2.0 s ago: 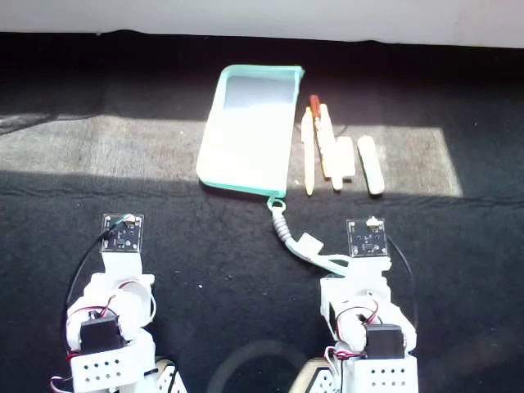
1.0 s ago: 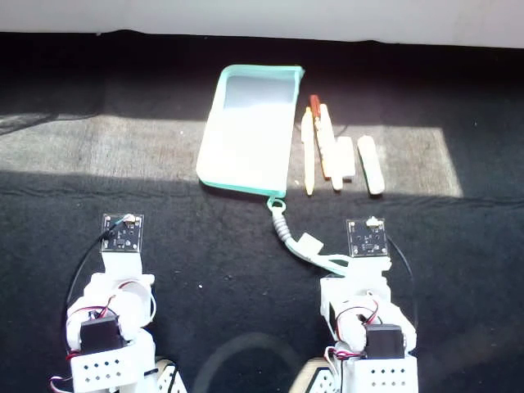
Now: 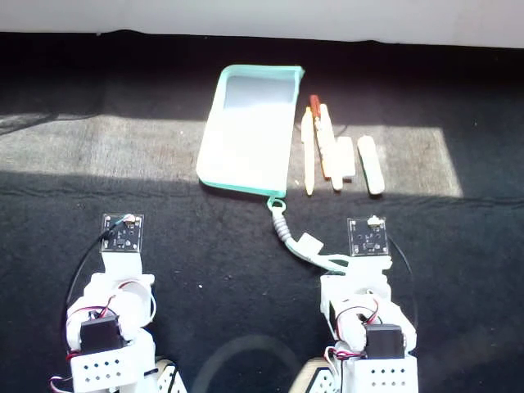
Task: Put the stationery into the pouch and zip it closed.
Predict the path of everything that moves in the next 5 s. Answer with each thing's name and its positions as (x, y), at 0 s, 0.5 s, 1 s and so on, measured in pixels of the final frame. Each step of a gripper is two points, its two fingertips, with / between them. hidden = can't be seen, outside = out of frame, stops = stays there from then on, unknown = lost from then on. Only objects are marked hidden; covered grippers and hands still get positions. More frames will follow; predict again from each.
mint green mesh zipper pouch: (250, 131) (250, 131) (250, 131) (250, 131) (250, 131) (250, 131) (250, 131) (250, 132) (249, 139) (251, 159) (236, 182)
left gripper: (124, 266)/(133, 266) (124, 266)/(133, 266) (124, 266)/(133, 266) (124, 266)/(133, 266) (124, 266)/(133, 266) (124, 266)/(133, 266) (124, 266)/(133, 266) (124, 266)/(133, 266) (115, 252)/(123, 252) (91, 215)/(98, 216) (61, 190)/(69, 192)
right gripper: (347, 268)/(355, 268) (347, 269)/(355, 269) (335, 228)/(344, 228) (336, 223)/(348, 219) (329, 192)/(348, 187) (266, 206)/(291, 196) (267, 214)/(287, 207) (276, 205)/(285, 201) (280, 185)/(289, 180) (284, 167)/(292, 161) (287, 164)/(295, 156)

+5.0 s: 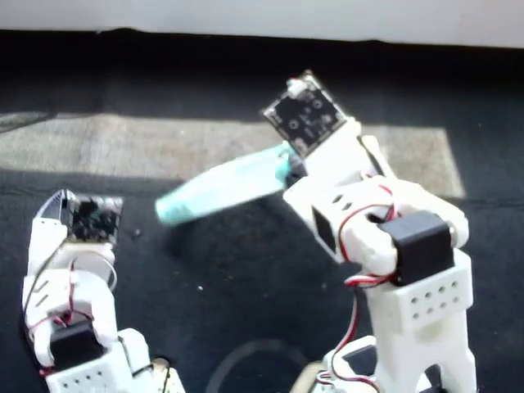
mint green mesh zipper pouch: (236, 182) (241, 177) (219, 170) (214, 159) (213, 151) (237, 164) (208, 139) (187, 151) (189, 154) (191, 157) (194, 157)
left gripper: (61, 190)/(69, 192) (79, 156)/(87, 156) (113, 156)/(121, 156) (133, 145)/(143, 145) (162, 160)/(171, 160) (168, 170)/(177, 170) (115, 164)/(124, 164) (98, 150)/(119, 146) (129, 140)/(131, 127) (160, 131)/(144, 108) (180, 119)/(161, 97)
right gripper: (287, 164)/(295, 156) (277, 137)/(285, 130) (225, 117)/(233, 111) (218, 87)/(226, 81) (220, 86)/(228, 80) (256, 117)/(261, 109) (227, 84)/(232, 75) (195, 90)/(200, 82) (195, 94)/(200, 86) (195, 99)/(200, 91) (202, 97)/(207, 89)

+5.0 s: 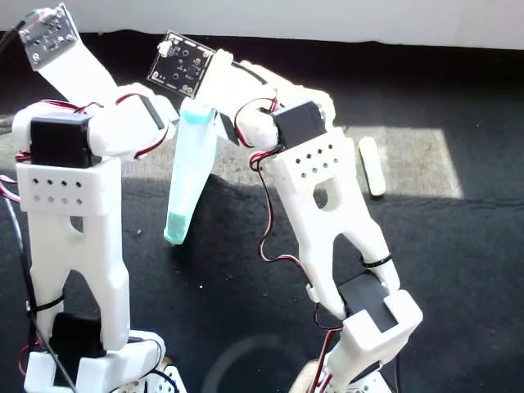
mint green mesh zipper pouch: (194, 157) (194, 157) (195, 158) (196, 153) (192, 146) (215, 143) (215, 153) (211, 151) (208, 150) (215, 144) (219, 130)
left gripper: (180, 119)/(161, 97) (188, 125)/(178, 99) (192, 124)/(182, 102) (192, 120)/(184, 104) (191, 94)/(185, 85) (214, 120)/(209, 113) (207, 134)/(203, 127) (192, 133)/(188, 124) (182, 134)/(178, 125) (174, 120)/(170, 113) (168, 108)/(163, 102)
right gripper: (202, 97)/(207, 89) (202, 97)/(207, 89) (202, 97)/(207, 89) (213, 85)/(218, 77) (228, 87)/(232, 79) (250, 103)/(255, 94) (258, 123)/(263, 114) (259, 121)/(264, 113) (253, 120)/(258, 112) (257, 101)/(263, 94) (285, 87)/(291, 80)

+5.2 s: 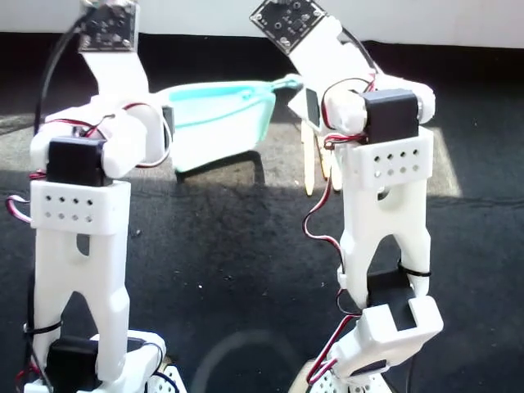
mint green mesh zipper pouch: (218, 123) (219, 134) (220, 135) (220, 136) (209, 134) (186, 132) (170, 136) stops
left gripper: (165, 106)/(161, 100) (165, 120)/(161, 114) (166, 121)/(162, 114) (167, 121)/(162, 115) (156, 118)/(151, 112) (133, 117)/(128, 111) (120, 125)/(115, 118) (120, 129)/(115, 122) stops
right gripper: (301, 85)/(308, 79) (313, 100)/(319, 93) (318, 103)/(324, 96) (321, 105)/(327, 98) (312, 102)/(319, 96) (295, 113)/(302, 106) (278, 148)/(288, 140) (247, 165)/(264, 155) (245, 150)/(268, 138) (300, 141)/(321, 135) (297, 151)/(316, 147)

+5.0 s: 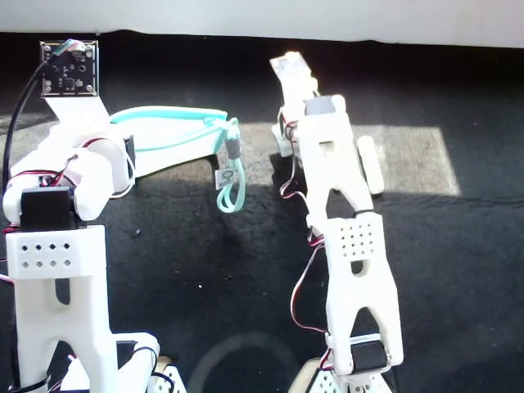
yellow pen: hidden (299, 150) (300, 147) (305, 208) (309, 239) (311, 248) (313, 242) (317, 209) (262, 124) (185, 89) (164, 93)
right gripper: (297, 151)/(316, 147) (296, 149)/(308, 146) (296, 142)/(306, 138) (299, 196)/(309, 192) (299, 223)/(311, 219) (297, 227)/(314, 221) (298, 217)/(314, 212) (305, 181)/(315, 178) (239, 93)/(255, 86) (148, 60)/(169, 49) (133, 69)/(150, 59)

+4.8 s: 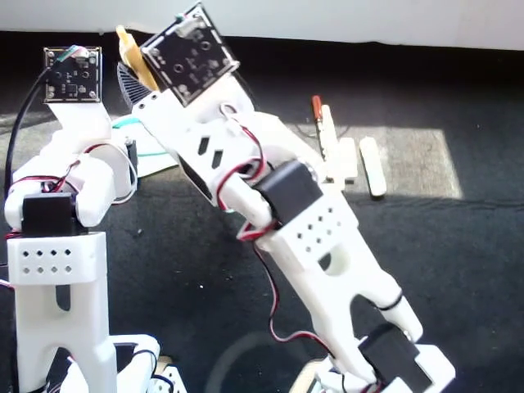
mint green mesh zipper pouch: (174, 140) (167, 125) (165, 124) (166, 124) stops
yellow pen: (156, 90) (176, 98) hidden hidden hidden hidden hidden hidden hidden hidden hidden
left gripper: (123, 134)/(118, 128) (118, 112)/(111, 106) (116, 104)/(110, 100) (116, 104)/(110, 99) (116, 104)/(110, 99) (116, 103)/(110, 98) (116, 102)/(110, 97) (116, 102)/(110, 97) (116, 102)/(110, 97) (116, 105)/(110, 100) (116, 108)/(110, 103)
right gripper: (119, 63)/(137, 53) (154, 77)/(171, 68) (161, 82)/(184, 71) (230, 61)/(252, 54) (330, 101)/(350, 98) (320, 129)/(340, 127) (317, 139)/(335, 136) (316, 145)/(331, 140) (316, 149)/(329, 144) (315, 153)/(326, 148) (313, 151)/(323, 147)

